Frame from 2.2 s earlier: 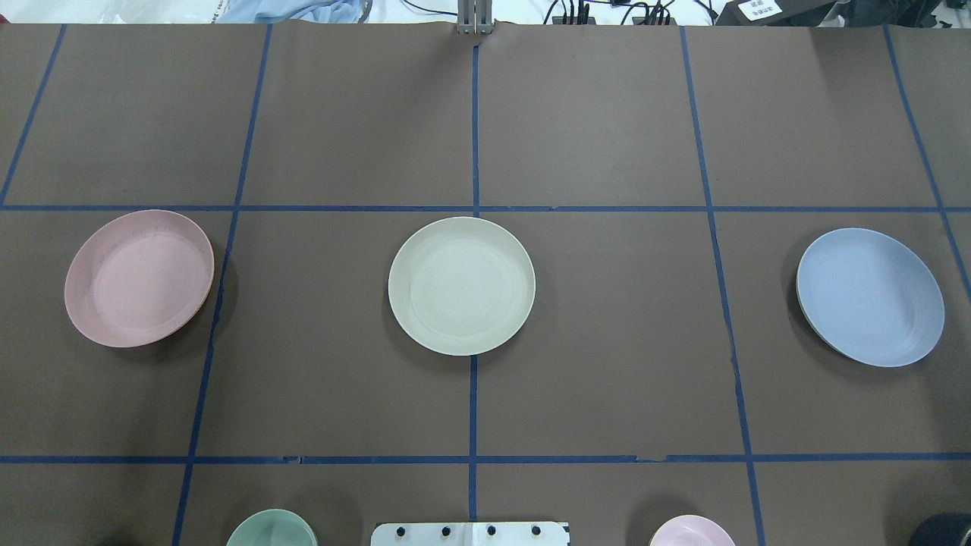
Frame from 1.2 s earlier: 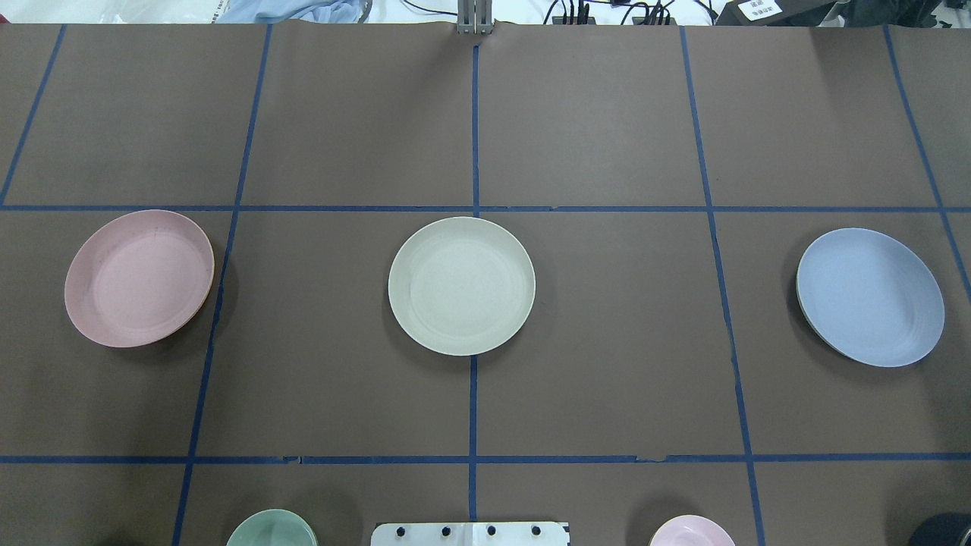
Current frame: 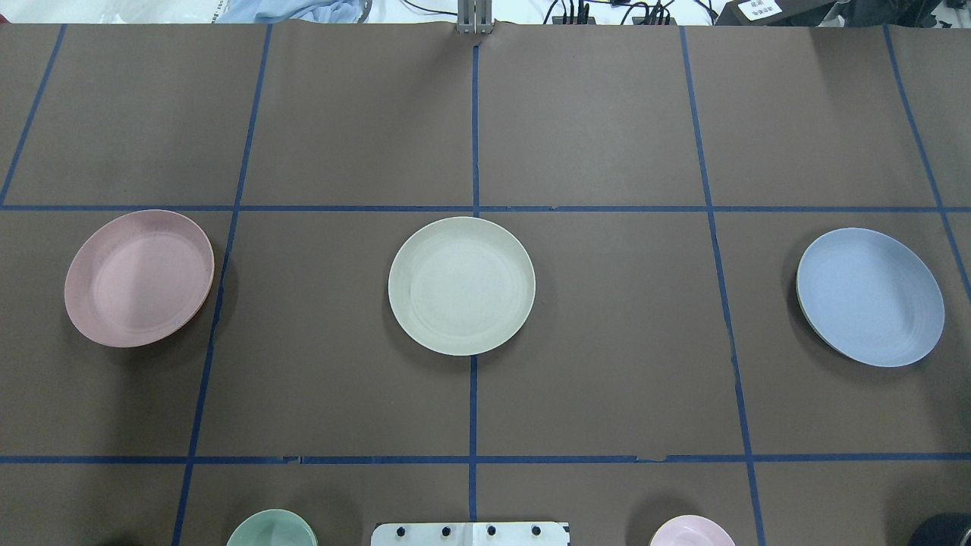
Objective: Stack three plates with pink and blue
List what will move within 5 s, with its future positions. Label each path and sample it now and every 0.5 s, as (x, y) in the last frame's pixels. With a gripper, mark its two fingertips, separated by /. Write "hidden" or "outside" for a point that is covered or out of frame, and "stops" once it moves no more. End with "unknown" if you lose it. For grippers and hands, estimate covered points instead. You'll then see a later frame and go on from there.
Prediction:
pink plate: (140, 278) (140, 278) (140, 278) (140, 278) (142, 274) (145, 241) (148, 208) (213, 200) (301, 202) (336, 216) (363, 230)
robot's left gripper: outside outside/(36, 247) (44, 277)/(79, 274) (61, 287)/(86, 286) (70, 291)/(78, 291) (64, 281)/(66, 280) (53, 232)/(55, 232) (112, 189)/(115, 188) (220, 226)/(223, 225) (267, 244)/(270, 243) (278, 251)/(281, 250)
robot's right gripper: outside outside outside outside outside outside outside (947, 249)/outside (921, 279)/(967, 277) (918, 294)/(956, 293) (919, 301)/(941, 301)

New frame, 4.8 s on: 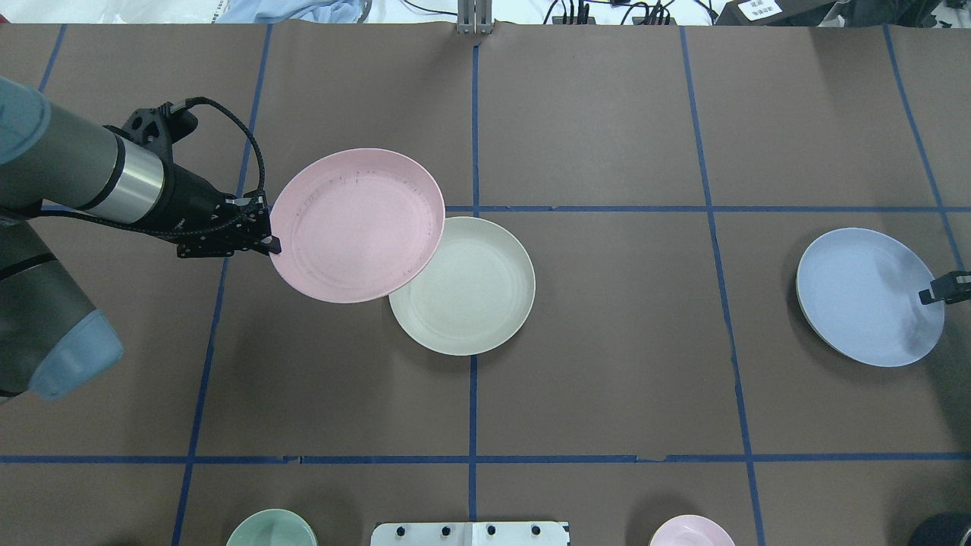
pink plate: (357, 224) (374, 239) (403, 258) (435, 273) (461, 285) (461, 285) (461, 285) (461, 285) (461, 285) (461, 285) hidden
blue plate: (869, 297) (868, 299) (860, 307) (859, 284) (855, 259) (829, 228) (750, 204) (607, 206) (527, 241) (471, 273) (464, 281)
robot's left gripper: (275, 249)/(277, 247) (294, 261)/(297, 260) (329, 284)/(331, 283) (377, 295)/(379, 294) (379, 298)/(390, 293) (352, 295)/(402, 273) (298, 266)/(355, 253) (242, 245)/(300, 239) (208, 238)/(266, 237) (163, 235)/(222, 240) (144, 238)/(204, 243)
robot's right gripper: (920, 298)/(945, 298) (924, 304)/(931, 304) (925, 298)/(927, 298) (930, 274)/(932, 274) (924, 258)/(926, 258) (895, 229)/(897, 229) (807, 210)/(809, 210) (681, 220)/(683, 221) (578, 258)/(581, 258) (540, 282)/(543, 283) (532, 281)/(537, 282)

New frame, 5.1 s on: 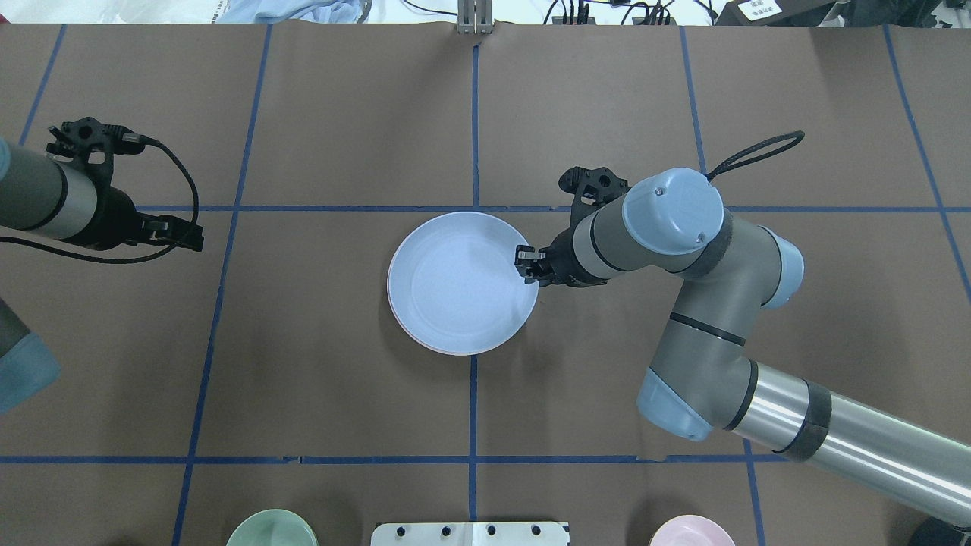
robot's left gripper: (140, 238)/(199, 244) (109, 243)/(168, 251) (36, 218)/(94, 235) outside outside outside outside outside outside outside outside
robot's right gripper: (530, 278)/(540, 280) (541, 246)/(590, 258) (646, 230)/(707, 230) (814, 221)/(875, 208) (949, 225)/outside outside outside outside outside outside outside

